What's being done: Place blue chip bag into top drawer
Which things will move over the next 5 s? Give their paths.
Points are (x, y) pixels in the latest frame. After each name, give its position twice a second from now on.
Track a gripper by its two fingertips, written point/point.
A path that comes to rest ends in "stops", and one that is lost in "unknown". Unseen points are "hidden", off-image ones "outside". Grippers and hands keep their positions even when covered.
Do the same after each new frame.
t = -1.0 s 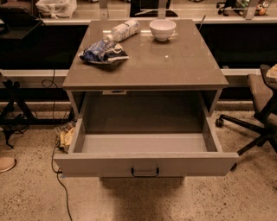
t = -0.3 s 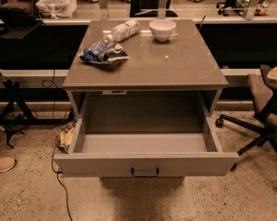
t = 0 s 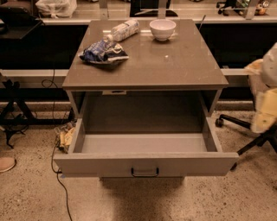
blue chip bag: (103, 52) (103, 52) (103, 52) (103, 52) (103, 52) (103, 52) (103, 52) (103, 52) (103, 52) (104, 52) (109, 50)
robot gripper with yellow fingers: (256, 130)/(245, 69) (217, 115)/(211, 61) (193, 105)/(194, 54) (183, 101)/(186, 51) (157, 88)/(166, 43) (137, 79)/(150, 36) (117, 70)/(134, 29) (109, 68)/(124, 30) (104, 67)/(119, 33) (106, 61)/(113, 44) (113, 50)/(117, 42)

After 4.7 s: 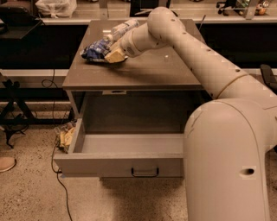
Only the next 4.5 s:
blue chip bag: (104, 51) (112, 49) (118, 52) (127, 54) (131, 58) (139, 74) (145, 91) (151, 104) (154, 113) (157, 123)
robot gripper with yellow fingers: (106, 59)/(111, 47) (116, 46)/(120, 39) (126, 43)/(129, 37) (135, 44)/(138, 39) (141, 47)/(143, 41) (149, 62)/(151, 55) (155, 79)/(157, 73) (158, 94)/(160, 89) (159, 103)/(162, 97) (158, 115)/(168, 99)

